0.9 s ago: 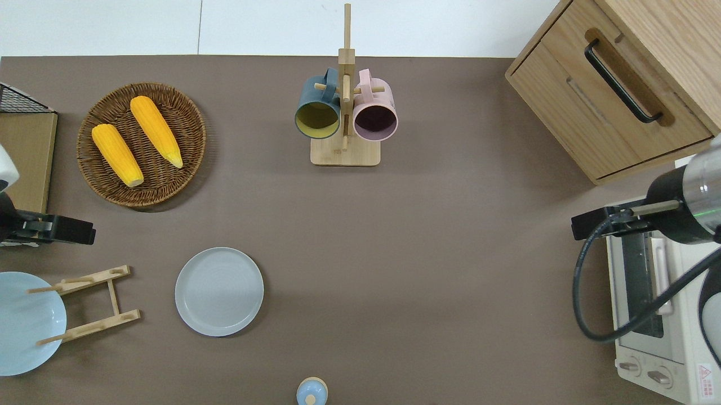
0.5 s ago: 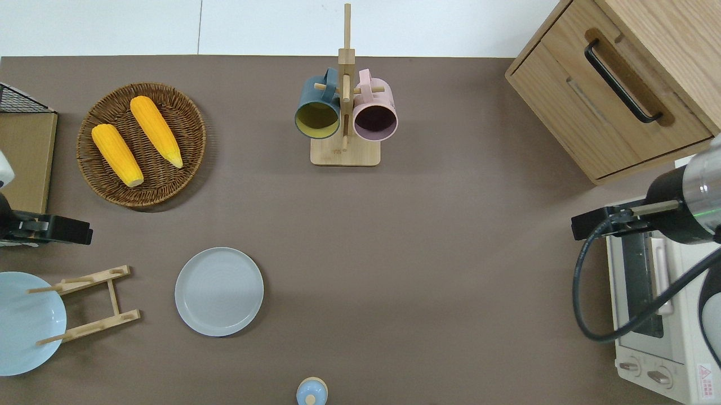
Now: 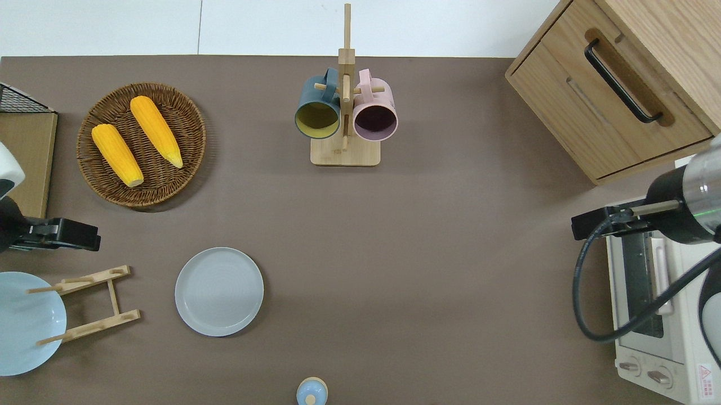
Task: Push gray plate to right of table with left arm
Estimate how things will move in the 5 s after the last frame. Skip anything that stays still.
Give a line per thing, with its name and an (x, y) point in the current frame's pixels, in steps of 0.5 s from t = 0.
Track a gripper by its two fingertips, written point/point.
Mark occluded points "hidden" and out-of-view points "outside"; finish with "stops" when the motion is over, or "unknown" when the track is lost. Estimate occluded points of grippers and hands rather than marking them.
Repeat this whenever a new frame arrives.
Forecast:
gray plate: (220, 291) (220, 291) (220, 291) (220, 291) (220, 291) (220, 291) (220, 291) (220, 291) (222, 295) (274, 289) (335, 280)
robot's left gripper: (94, 244)/(32, 244) (117, 258)/(60, 258) (143, 285)/(92, 285) (166, 294)/(119, 294) (188, 302)/(144, 302) (195, 303)/(153, 304) (201, 302)/(161, 303) (191, 300)/(175, 301) (185, 299)/(181, 299) (239, 293)/(237, 294) (298, 287)/(296, 288)

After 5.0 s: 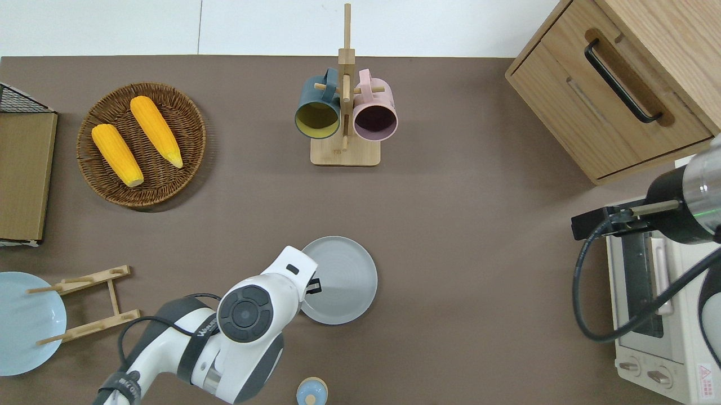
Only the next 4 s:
gray plate: (335, 280) (391, 275) (431, 276) (455, 282) (464, 280) stops
robot's left gripper: (298, 287)/(296, 288) (356, 285)/(354, 285) (399, 284)/(398, 285) (420, 294)/(418, 295) (428, 291)/(425, 292) (436, 273)/(405, 285) (400, 263)/(358, 275) (295, 269)/(246, 276) (140, 275)/(81, 278)

